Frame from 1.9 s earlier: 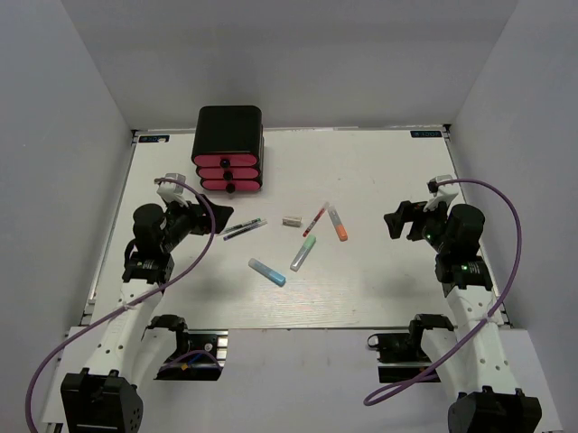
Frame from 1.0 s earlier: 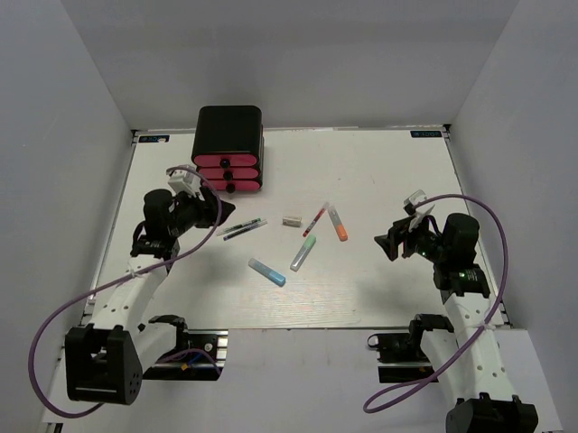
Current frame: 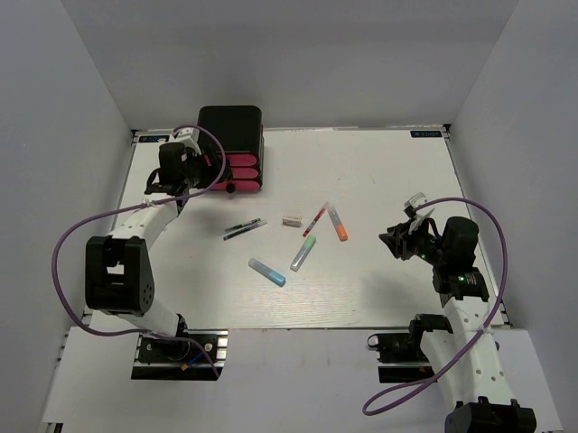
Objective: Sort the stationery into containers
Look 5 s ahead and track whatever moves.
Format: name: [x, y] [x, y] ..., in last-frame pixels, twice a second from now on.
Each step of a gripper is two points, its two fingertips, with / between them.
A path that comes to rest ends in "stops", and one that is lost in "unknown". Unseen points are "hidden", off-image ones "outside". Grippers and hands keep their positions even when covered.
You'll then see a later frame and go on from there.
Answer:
pink drawer with black knob: [227, 142] [227, 142] [227, 142] [227, 142] [226, 150] [224, 162] [224, 167] stops
orange highlighter: [338, 224] [338, 224] [338, 224] [338, 224] [338, 224] [338, 224] [338, 224] [338, 224] [338, 224] [339, 222] [331, 200]
robot's left gripper: [213, 174]/[230, 170] [216, 174]/[230, 171] [217, 164]/[230, 160] [223, 164]/[230, 161] [221, 170]/[229, 168] [217, 188]/[227, 186] [207, 190]/[228, 186] [204, 203]/[213, 202] [194, 211]/[215, 209] stops
robot's right gripper: [380, 234]/[387, 229] [380, 234]/[387, 229] [380, 234]/[387, 229] [380, 234]/[387, 228] [379, 234]/[387, 228] [377, 237]/[387, 228] [371, 243]/[381, 235] [353, 232]/[360, 226] [337, 229]/[350, 221] [335, 228]/[344, 222] [335, 220]/[339, 216]

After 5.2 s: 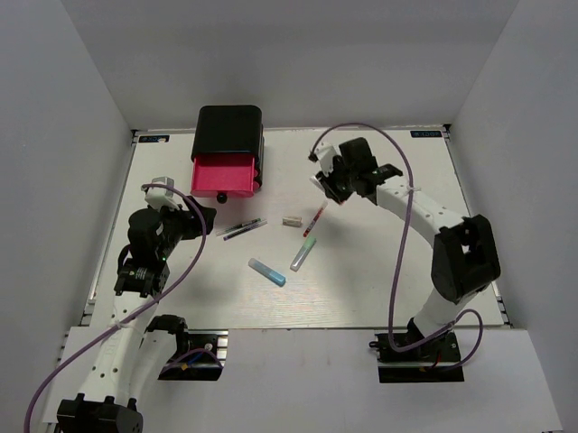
orange highlighter: [327, 190] hidden hidden [224, 193] [224, 197] [224, 197] [224, 197] [224, 197] [224, 197] [224, 197] hidden
blue highlighter: [267, 272] [267, 272] [267, 272] [267, 272] [267, 272] [267, 272] [267, 272] [267, 272] [269, 268] [269, 240] [247, 183]
robot's left gripper: [192, 211]/[214, 209] [192, 211]/[209, 209] [195, 211]/[208, 210] [196, 212]/[211, 210] [226, 219]/[226, 219] [249, 246]/[252, 244] [256, 272]/[273, 264] [259, 277]/[278, 268] [266, 278]/[273, 275] [277, 238]/[284, 235] [236, 168]/[242, 163]
robot's right gripper: [327, 195]/[331, 190] [256, 156]/[257, 149] [227, 176]/[228, 170] [226, 178]/[229, 162] [291, 159]/[291, 159] [336, 236]/[352, 222] [348, 230]/[366, 218] [354, 224]/[374, 213] stops

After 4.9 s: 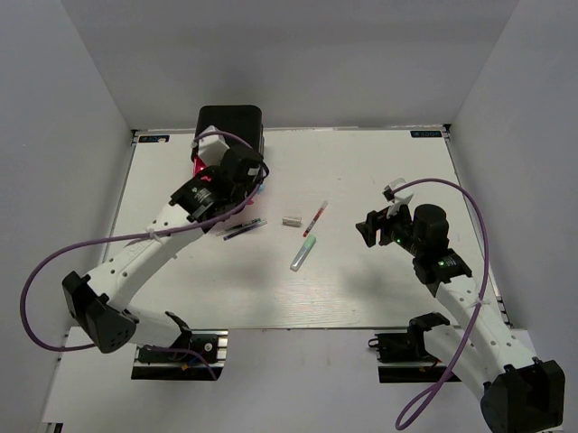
blue highlighter: [247, 183] hidden hidden [226, 188] stops
green highlighter: [303, 253] [303, 253] [303, 253] [303, 253] [303, 253] [303, 253] [303, 253] [301, 253] hidden hidden [223, 187]
robot's left gripper: [246, 177]/[253, 172] [224, 172]/[229, 167] [218, 176]/[231, 163] [213, 201]/[228, 196] [201, 232]/[223, 228] [193, 230]/[216, 225] [191, 230]/[215, 225] [190, 230]/[213, 224] [186, 230]/[209, 223] [194, 235]/[216, 228] [215, 257]/[234, 249]
robot's right gripper: [357, 223]/[376, 213] [357, 223]/[376, 213] [357, 223]/[376, 213] [341, 262]/[344, 246] [318, 270]/[309, 247] [305, 264]/[296, 250] [302, 257]/[296, 250] [289, 253]/[286, 246] [240, 174]/[240, 166] [225, 179]/[226, 172] [222, 180]/[223, 165]

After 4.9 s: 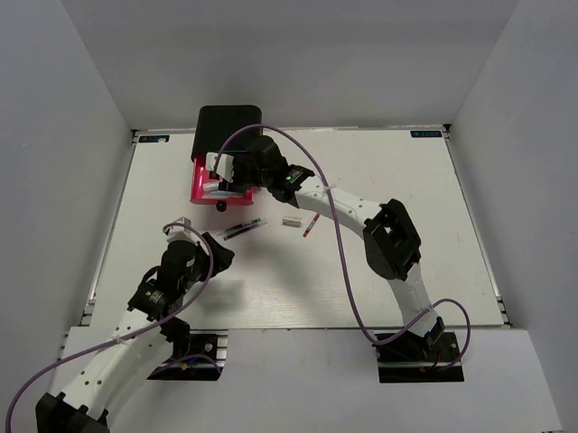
robot's left gripper: [214, 261]/[232, 252] [225, 248]/[237, 241] [224, 236]/[231, 232] [216, 227]/[221, 223] [216, 223]/[219, 218] [217, 218]/[220, 212] [217, 211]/[220, 206] [218, 208]/[221, 202] [216, 212]/[219, 208] [213, 215]/[224, 208] [218, 211]/[230, 206]
robot's right gripper: [222, 182]/[224, 166] [262, 153]/[262, 153] [328, 220]/[328, 220] [346, 222]/[346, 222] [350, 220]/[350, 220] stops

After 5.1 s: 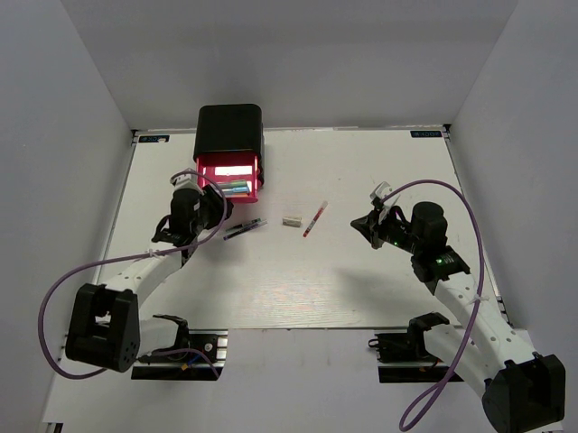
pink drawer with black knob: [227, 178] [227, 176] [227, 162] [227, 148] [230, 138] stops
orange highlighter: [228, 194] [228, 192] [228, 180] hidden hidden hidden hidden hidden hidden hidden hidden
blue highlighter: [228, 189] [228, 188] [228, 175] [228, 159] hidden hidden hidden hidden hidden hidden hidden
green highlighter: [227, 185] [227, 183] [226, 171] hidden hidden hidden hidden hidden hidden hidden hidden
robot's left gripper: [219, 210]/[231, 204] [224, 205]/[231, 201] [221, 192]/[228, 187] [225, 174]/[233, 169] [228, 163]/[234, 158] [224, 173]/[236, 163] [220, 177]/[232, 168] [223, 181]/[234, 174] [225, 177]/[235, 171] [226, 176]/[236, 169] [229, 174]/[235, 170]

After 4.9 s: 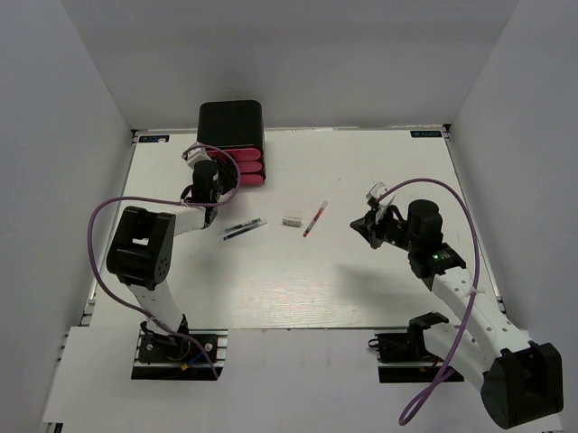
pink drawer with black knob: [232, 151] [231, 157] [229, 168] stops
robot's left gripper: [229, 174]/[235, 170] [228, 181]/[234, 176] [220, 197]/[231, 189] [213, 201]/[231, 190] [212, 207]/[217, 204] [198, 208]/[221, 207] [195, 211]/[219, 212] stops
robot's right gripper: [351, 223]/[351, 223] [351, 223]/[351, 223] [350, 223]/[351, 223] [344, 233]/[351, 223] [339, 242]/[342, 235] [315, 240]/[318, 228] [295, 226]/[299, 213] [289, 224]/[293, 213] [292, 219]/[292, 217] [261, 182]/[262, 179] [236, 170]/[236, 166]

